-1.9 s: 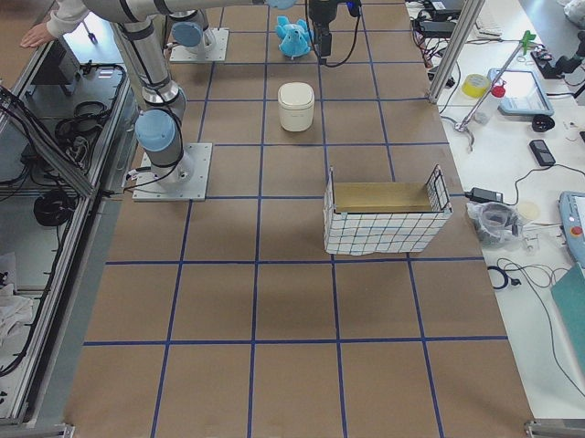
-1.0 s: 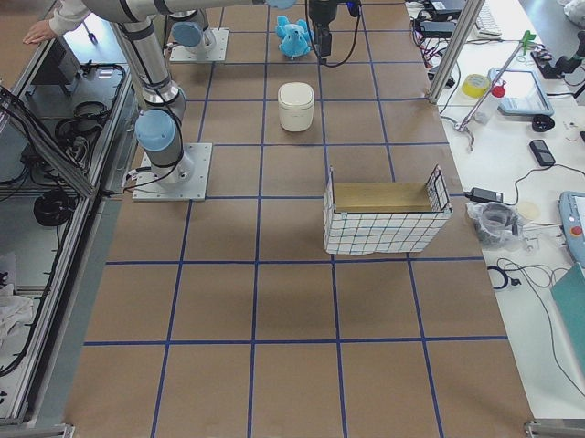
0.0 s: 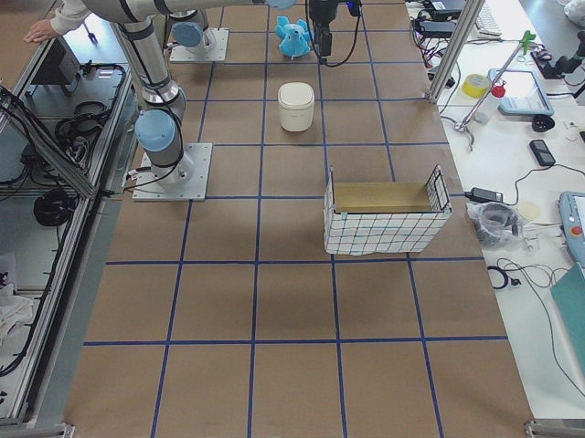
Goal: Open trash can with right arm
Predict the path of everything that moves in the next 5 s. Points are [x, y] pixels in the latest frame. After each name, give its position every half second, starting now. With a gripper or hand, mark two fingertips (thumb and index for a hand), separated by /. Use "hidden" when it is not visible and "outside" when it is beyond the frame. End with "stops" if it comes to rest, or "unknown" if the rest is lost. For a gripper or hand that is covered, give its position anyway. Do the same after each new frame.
black robot gripper: [323, 64]/[324, 62] [320, 61]/[322, 60] [317, 59]/[319, 57] [312, 54]/[314, 52] [307, 61]/[309, 59] [302, 68]/[304, 66] [300, 73]/[302, 71] [301, 82]/[303, 80] [302, 91]/[303, 89] [301, 95]/[303, 94] [301, 99]/[303, 98]

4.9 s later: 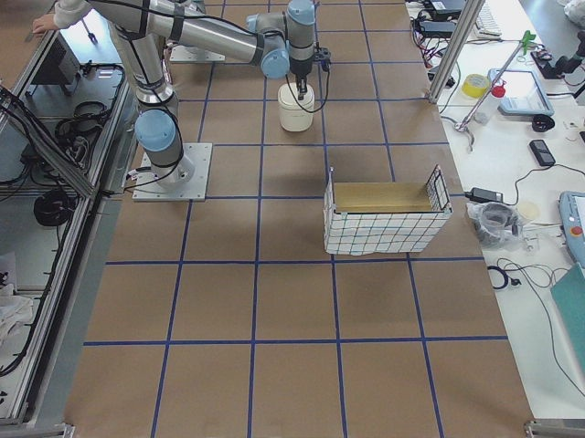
black robot gripper: [301, 99]/[303, 98] [301, 99]/[303, 98] [303, 93]/[304, 91] [303, 83]/[304, 81] [305, 76]/[307, 74] [309, 69]/[311, 67] [313, 62]/[315, 60] [321, 64]/[323, 62] [331, 70]/[333, 68] [341, 76]/[343, 74] [340, 77]/[342, 76]
human hand on the left: outside outside [12, 25]/[14, 31] [14, 30]/[19, 37] [15, 33]/[18, 38] [16, 36]/[14, 38] [17, 38]/[10, 38] [17, 39]/[9, 38] [17, 39]/[9, 38] [16, 39]/[8, 37] outside

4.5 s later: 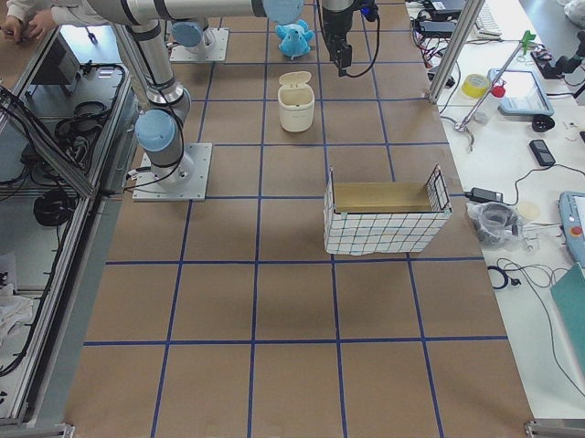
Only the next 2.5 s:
human hand on the right: [29, 25]/[25, 36] [27, 27]/[25, 37] [26, 29]/[25, 38] [24, 31]/[25, 39] [13, 49]/[13, 57] [4, 66]/[2, 74]

